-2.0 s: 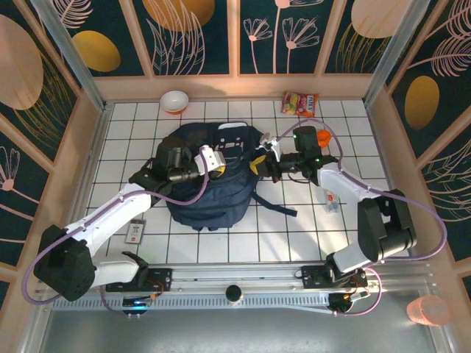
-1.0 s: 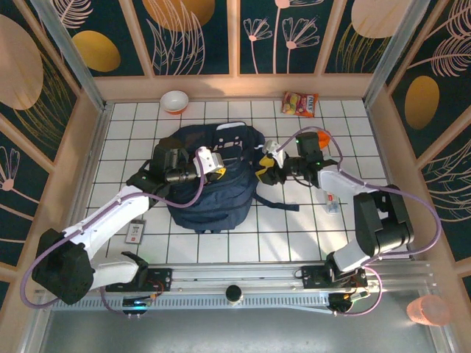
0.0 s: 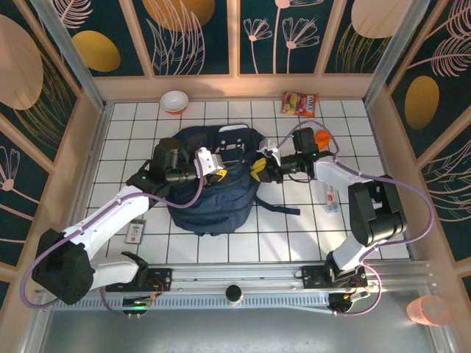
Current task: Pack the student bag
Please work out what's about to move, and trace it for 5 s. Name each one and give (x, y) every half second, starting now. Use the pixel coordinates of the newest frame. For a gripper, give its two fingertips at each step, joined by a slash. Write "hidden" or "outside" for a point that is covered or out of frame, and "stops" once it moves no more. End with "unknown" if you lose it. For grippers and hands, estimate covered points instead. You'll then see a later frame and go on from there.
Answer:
navy blue backpack: (213, 178) (213, 176) (213, 173) (214, 169) (215, 167) (215, 166) (216, 167) (217, 168) (218, 170) (220, 173) (221, 174)
robot's left gripper: (225, 171)/(226, 171) (225, 169)/(225, 170) (223, 161)/(223, 161) (230, 158)/(230, 159) (235, 155)/(235, 155) (237, 148)/(237, 148) (239, 148)/(239, 148) (240, 146)/(241, 146) (237, 160)/(237, 160) (237, 167)/(237, 168) (222, 165)/(228, 176)
robot's right gripper: (252, 174)/(252, 170) (251, 171)/(252, 171) (247, 170)/(247, 170) (240, 179)/(240, 179) (237, 180)/(237, 180) (232, 178)/(232, 178) (224, 181)/(226, 182) (240, 180)/(246, 183) (259, 154)/(266, 164) (245, 150)/(249, 165) (236, 163)/(237, 168)

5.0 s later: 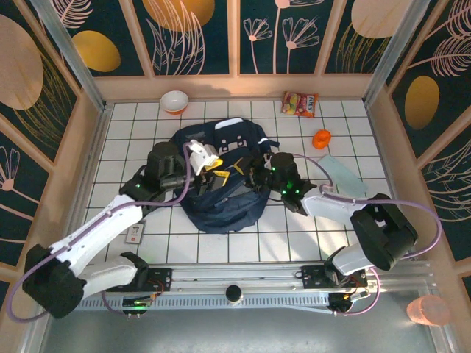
navy blue backpack: (221, 174) (217, 173) (219, 171) (219, 170) (219, 169) (222, 169) (230, 170) (237, 171) (239, 171) (239, 172) (238, 177)
robot's left gripper: (222, 165)/(228, 176) (200, 184)/(210, 189) (199, 198)/(211, 198) (207, 196)/(218, 196) (213, 195)/(220, 194) (214, 197)/(214, 197) (201, 188)/(201, 188) (209, 185)/(209, 185) (208, 182)/(208, 182) (200, 175)/(200, 175) (193, 159)/(193, 159)
robot's right gripper: (236, 163)/(237, 168) (231, 156)/(232, 159) (231, 153)/(232, 156) (231, 153)/(232, 155) (231, 152)/(232, 155) (232, 153)/(233, 155) (250, 141)/(251, 144) (237, 141)/(240, 151) (228, 151)/(228, 151) (246, 141)/(246, 142) (250, 136)/(250, 136)

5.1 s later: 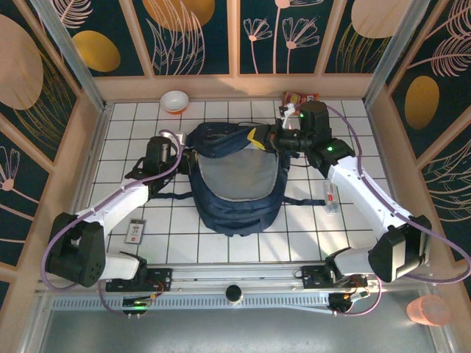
navy blue backpack: (238, 178) (233, 177) (215, 172) (209, 170) (211, 169) (213, 168) stops
light blue pencil case: (342, 177) (342, 177) (342, 177) (342, 177) (342, 177) (342, 177) (342, 177) (342, 177) (344, 174) (347, 169) (347, 171)
robot's left gripper: (190, 156)/(193, 156) (158, 134)/(176, 131) (145, 133)/(165, 129) (148, 145)/(168, 140) (157, 162)/(177, 158) (176, 165)/(191, 163) (187, 159)/(202, 158) (188, 154)/(204, 154) (189, 145)/(205, 144) stops
robot's right gripper: (250, 135)/(250, 135) (226, 132)/(226, 132) (194, 143)/(194, 143) (198, 146)/(200, 147) (210, 163)/(224, 171) (267, 158)/(285, 171) (325, 164)/(352, 169) (324, 177)/(349, 174) (329, 167)/(353, 162) (328, 156)/(352, 155) (332, 159)/(355, 163)

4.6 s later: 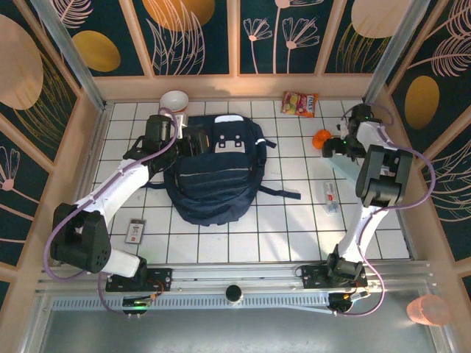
light blue pencil case: (348, 168) (346, 171) (345, 174) (344, 175) (344, 175) (342, 172) (346, 159) (339, 151) (311, 160) (282, 169) (260, 171)
robot's left gripper: (189, 142)/(205, 141) (190, 142)/(206, 141) (191, 143)/(206, 143) (191, 144)/(207, 143) (191, 143)/(207, 142) (191, 142)/(206, 141) (185, 133)/(202, 138) (216, 172)/(222, 192) (217, 178)/(222, 189) (224, 156)/(224, 156) (227, 146)/(227, 146)
robot's right gripper: (330, 155)/(354, 155) (330, 161)/(352, 166) (325, 162)/(350, 160) (326, 167)/(350, 164) (327, 170)/(352, 170) (330, 172)/(349, 172) (336, 169)/(351, 169) (328, 149)/(344, 154) (312, 155)/(325, 164) (289, 160)/(298, 171) (244, 164)/(250, 178)

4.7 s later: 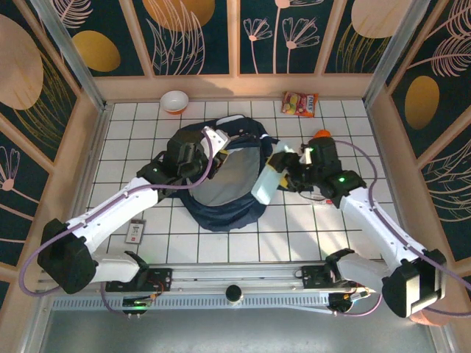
light blue pencil case: (271, 173) (253, 170) (235, 166) (216, 163) stops
small clear case with red label: (327, 200) (327, 200) (327, 200) (327, 200) (327, 200) (327, 200) (327, 200) (326, 202) (314, 188) (272, 171) (237, 176)
robot's left gripper: (225, 152)/(225, 152) (228, 144)/(228, 144) (228, 143)/(228, 143) (223, 142)/(223, 142) (222, 144)/(222, 144) (223, 144)/(223, 145) stops
robot's right gripper: (268, 163)/(277, 175) (237, 166)/(243, 180) (231, 153)/(234, 170) (235, 149)/(238, 168) (298, 163)/(305, 187) (326, 203)/(331, 218) (328, 197)/(333, 214) (327, 197)/(331, 210) (323, 196)/(326, 205) (269, 168)/(274, 177) (235, 170)/(241, 179)

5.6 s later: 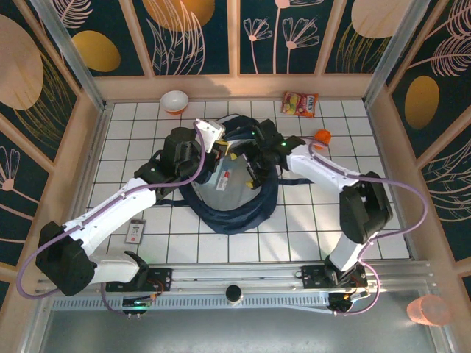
navy blue backpack: (228, 174) (228, 174) (224, 174) (224, 175) (224, 175) (224, 175) (223, 165) (223, 163) stops
robot's left gripper: (226, 144)/(226, 144) (230, 165)/(230, 165) (235, 209)/(235, 210) (234, 177)/(238, 200) (179, 165)/(198, 170) (176, 186)/(189, 177) (178, 177)/(192, 170) (184, 160)/(200, 163) (193, 171)/(201, 188) (206, 177)/(207, 198) (212, 175)/(212, 175)
robot's right gripper: (236, 159)/(249, 180) (281, 155)/(290, 176) (300, 146)/(313, 161) (292, 142)/(310, 146) (254, 174)/(263, 161) (231, 213)/(230, 197) (232, 185)/(232, 185) (245, 169)/(245, 169) (250, 170)/(253, 162) (247, 175)/(251, 163) (251, 171)/(258, 157)

